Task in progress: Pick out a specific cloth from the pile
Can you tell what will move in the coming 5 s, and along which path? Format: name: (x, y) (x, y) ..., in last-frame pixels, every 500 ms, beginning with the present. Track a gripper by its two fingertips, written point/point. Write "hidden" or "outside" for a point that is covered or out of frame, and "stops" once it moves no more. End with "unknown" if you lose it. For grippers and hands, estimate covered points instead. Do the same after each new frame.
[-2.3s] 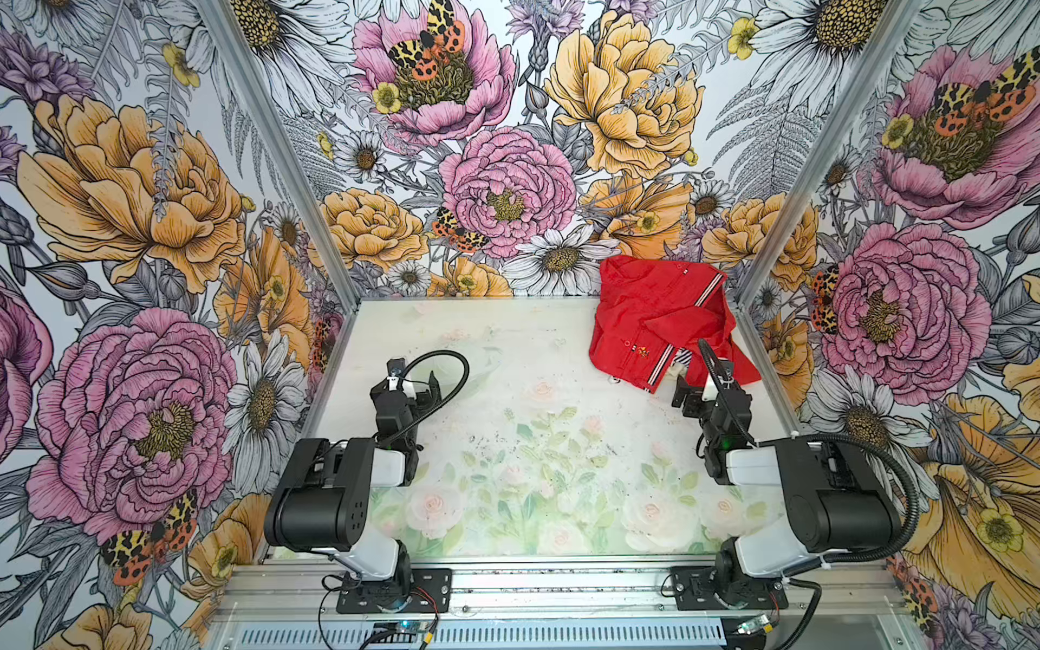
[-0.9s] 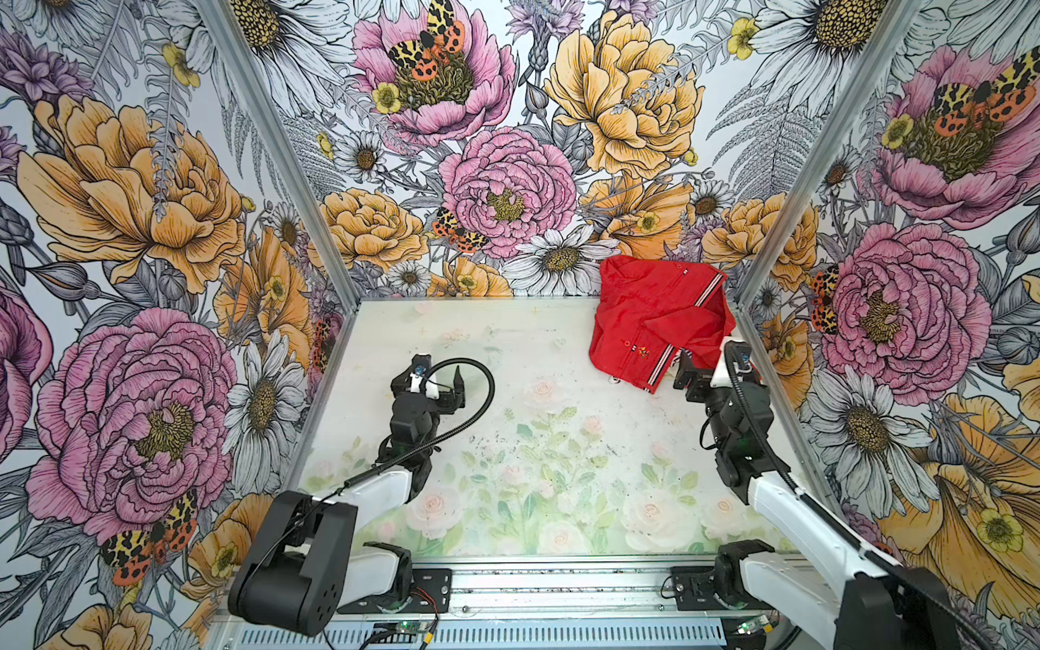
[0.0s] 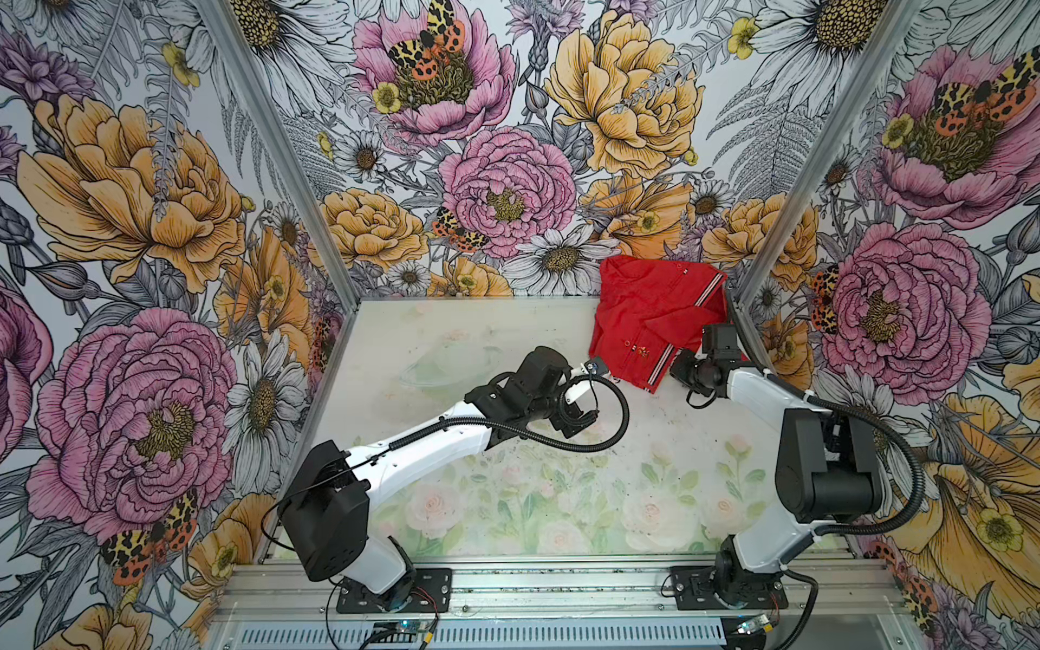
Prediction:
beige cloth: hidden hidden hidden hidden hidden hidden (706, 272) (601, 296) (447, 355) (415, 382) (414, 382)
red zippered jacket: (663, 320) (663, 320) (663, 320) (663, 320) (663, 320) (672, 309) (679, 319) (681, 345) stops
navy and white striped cloth: hidden hidden hidden hidden hidden hidden (669, 357) (703, 391) stops
robot's left gripper: (574, 373)/(597, 412) (584, 360)/(608, 403) (584, 360)/(608, 402) (583, 357)/(608, 399) (583, 356)/(608, 399) (578, 349)/(606, 392) (567, 342)/(597, 384) (483, 334)/(532, 366) (408, 383)/(463, 394) (406, 382)/(455, 381) (471, 373)/(507, 385)
robot's right gripper: (672, 367)/(683, 375) (675, 371)/(682, 377) (674, 364)/(680, 370) (671, 369)/(677, 376) (673, 371)/(674, 372) (698, 269)/(699, 270) (788, 91)/(788, 92) (553, 198)/(554, 198) (475, 337)/(476, 337) (532, 369)/(557, 372) (572, 436)/(598, 430)

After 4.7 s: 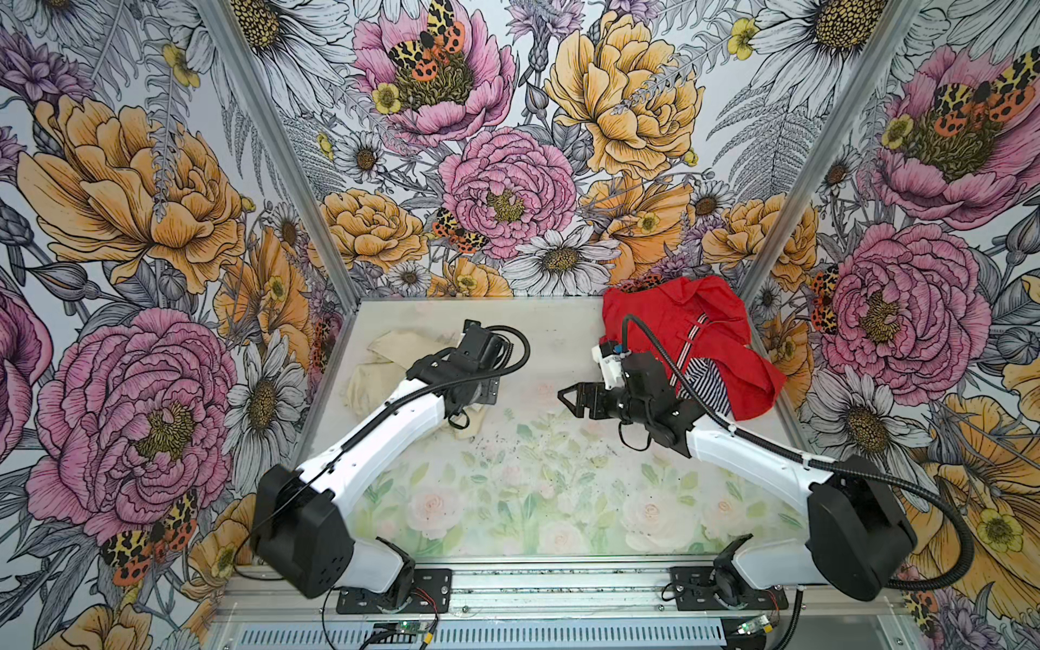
beige cloth: (414, 382) (414, 382) (450, 366) (425, 374) (429, 381) (478, 387) (526, 393) (529, 396) (520, 392) (497, 378) (464, 377)
robot's left gripper: (441, 375)/(485, 383) (473, 385)/(493, 392) (457, 305)/(458, 305) (411, 256)/(412, 255) (394, 316)/(394, 315) (489, 314)/(490, 314) (530, 371)/(531, 371) (474, 372)/(515, 378) (478, 400)/(514, 396) (467, 352)/(468, 352) (420, 329)/(421, 330)
robot's right gripper: (559, 395)/(586, 394) (578, 434)/(603, 427) stops

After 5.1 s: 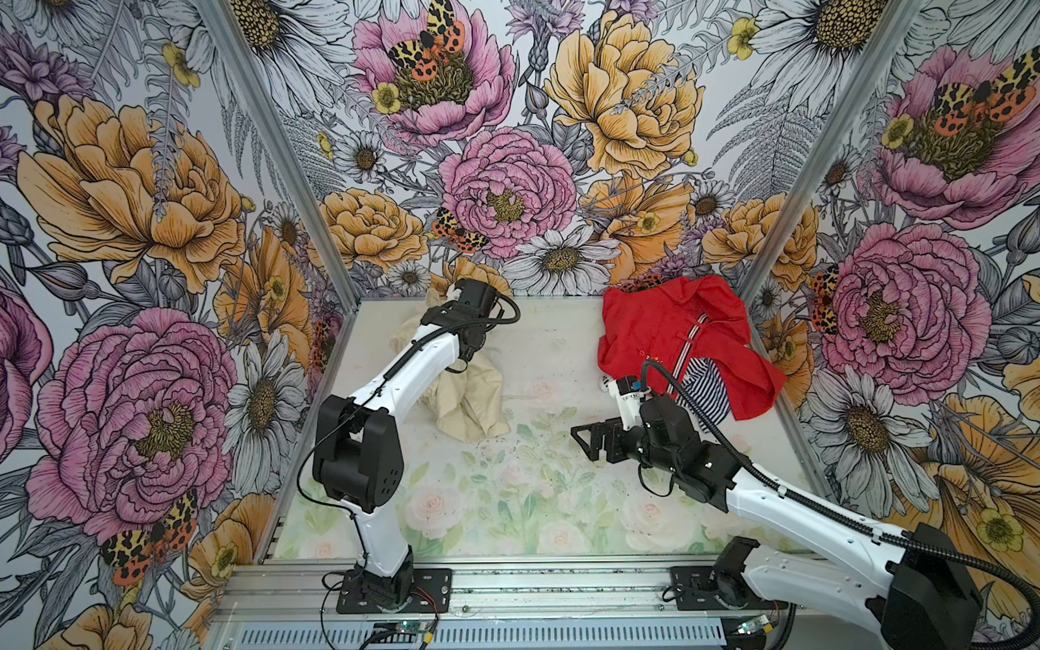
beige cloth: (457, 377) (483, 393) (484, 395) (491, 398) (490, 396) (483, 381) (450, 310) (418, 317) (444, 356) (440, 367) (436, 372)
robot's left gripper: (431, 330)/(431, 330) (506, 383)/(506, 384) (504, 394)/(527, 407) (458, 359)/(497, 369) (469, 371)/(502, 379) (468, 353)/(469, 354) (415, 261)/(417, 261) (437, 289)/(438, 289) (453, 337)/(455, 337) (417, 354)/(419, 353) (392, 347)/(420, 342)

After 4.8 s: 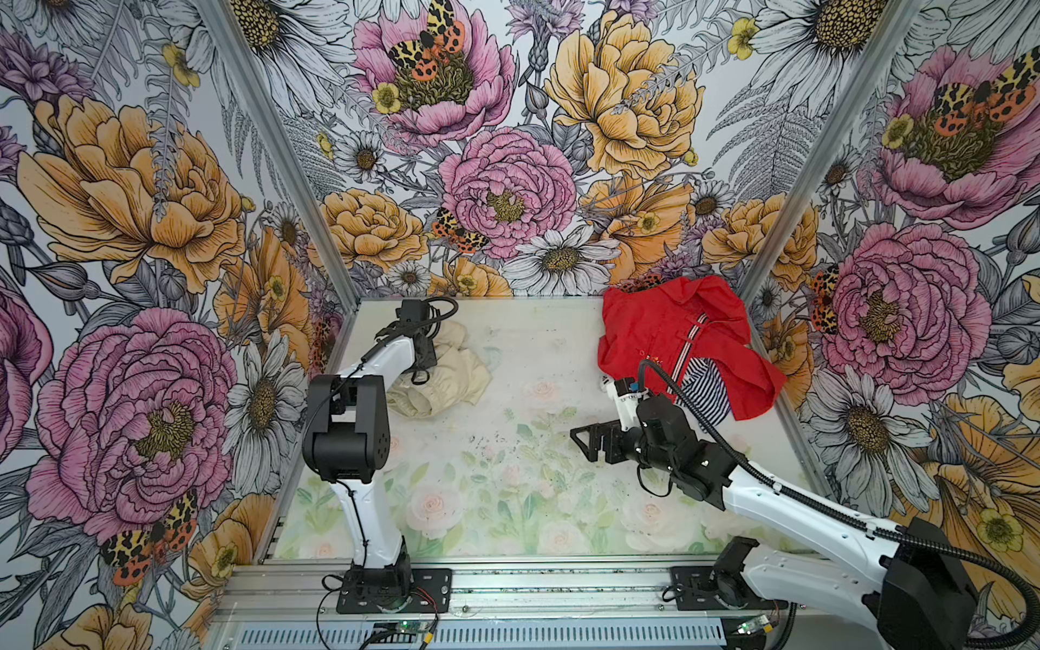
robot's left gripper: (406, 363)/(417, 361) (407, 328)/(433, 323) (426, 364)/(448, 357) (404, 358)/(426, 347) (364, 328)/(392, 312) (371, 376)/(400, 353) (381, 345)/(419, 331) (368, 373)/(404, 359) (385, 374)/(416, 360) (354, 358)/(394, 337) (357, 428)/(401, 408)
robot's right gripper: (571, 433)/(604, 427) (571, 433)/(603, 427) (570, 432)/(603, 427) (573, 430)/(606, 425) (574, 432)/(606, 426) (576, 430)/(608, 424) (575, 432)/(607, 427) (574, 433)/(607, 428) (574, 434)/(607, 428) (591, 407)/(624, 405) (666, 402)/(712, 406)

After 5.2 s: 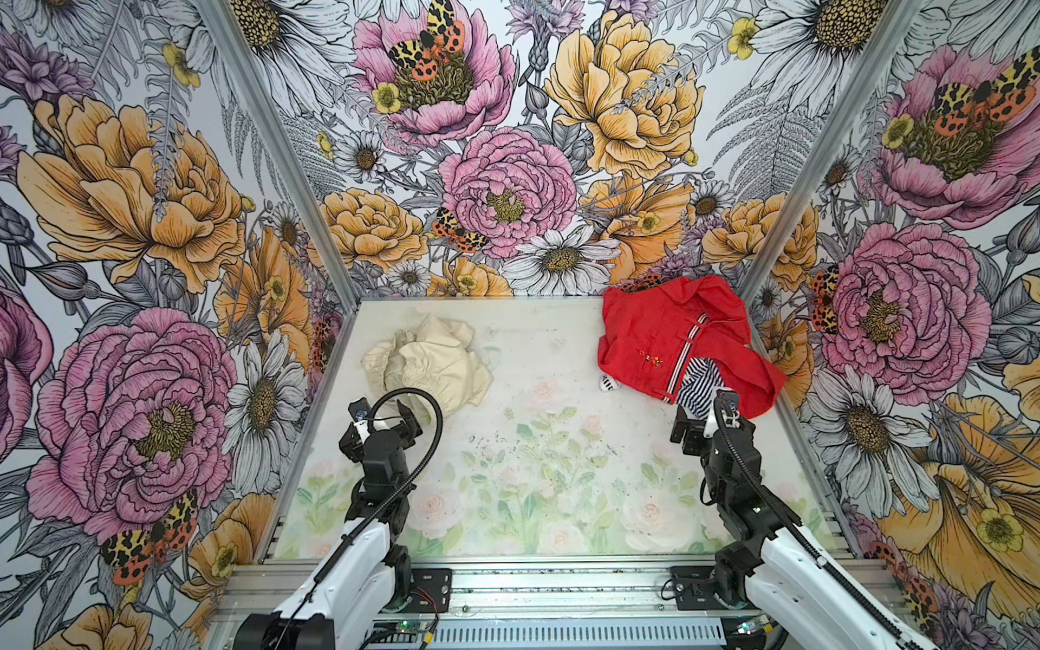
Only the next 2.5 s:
robot's left gripper: (356, 423)/(398, 403) (376, 391)/(417, 380) (386, 392)/(426, 385) (380, 382)/(420, 372) stops
robot's right gripper: (679, 407)/(727, 412) (681, 406)/(728, 413) (674, 384)/(719, 388) (694, 381)/(740, 390) (682, 383)/(725, 389) (689, 388)/(732, 397)

